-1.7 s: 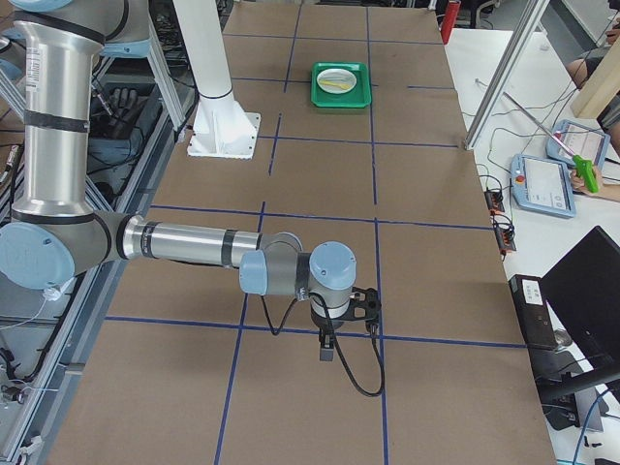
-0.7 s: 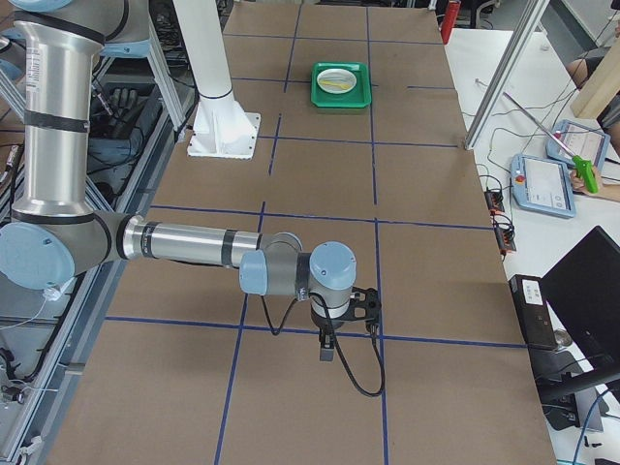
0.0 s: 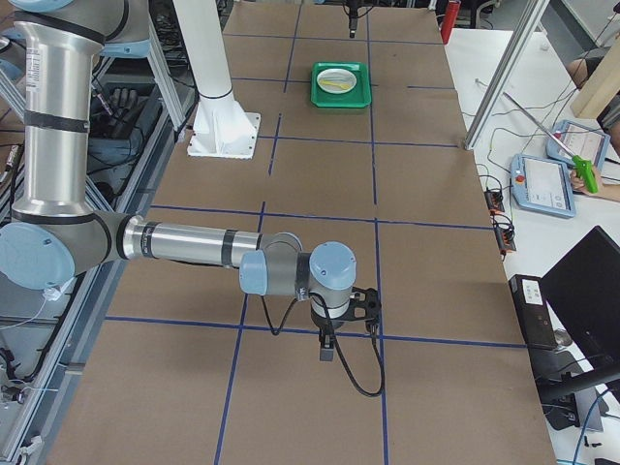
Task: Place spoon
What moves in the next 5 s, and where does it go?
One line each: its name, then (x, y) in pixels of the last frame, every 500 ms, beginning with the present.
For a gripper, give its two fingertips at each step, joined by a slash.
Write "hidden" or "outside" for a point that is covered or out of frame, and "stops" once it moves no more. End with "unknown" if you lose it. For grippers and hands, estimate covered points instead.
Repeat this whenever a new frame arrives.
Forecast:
yellow plastic spoon: (335, 84) (335, 84) (335, 84) (335, 84) (335, 84) (335, 84) (335, 80) (336, 74) (337, 72) (340, 82) (340, 87)
right gripper: (352, 38)/(352, 36) (347, 58)/(347, 56) (342, 78)/(342, 75) (339, 85)/(339, 82) (338, 87)/(338, 83) (336, 88)/(336, 83) (336, 83)/(336, 79) (336, 77)/(336, 74) (337, 74)/(337, 72) (340, 84)/(340, 82) (340, 89)/(340, 87)

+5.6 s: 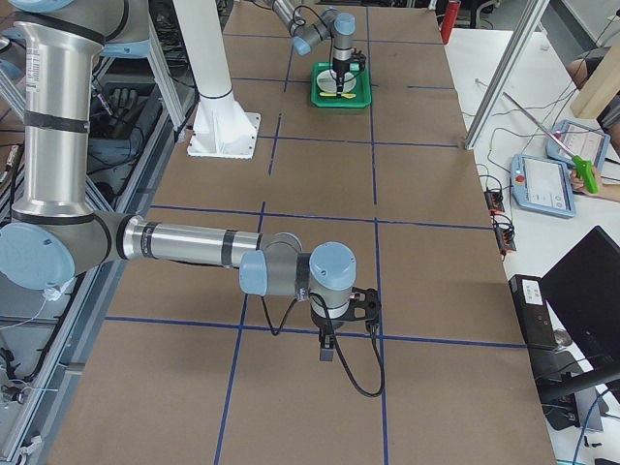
right gripper: (339, 97)/(339, 95) (343, 89)/(343, 86) (347, 82)/(347, 77) (363, 46)/(363, 42) (375, 18)/(375, 15) outside outside outside outside outside outside

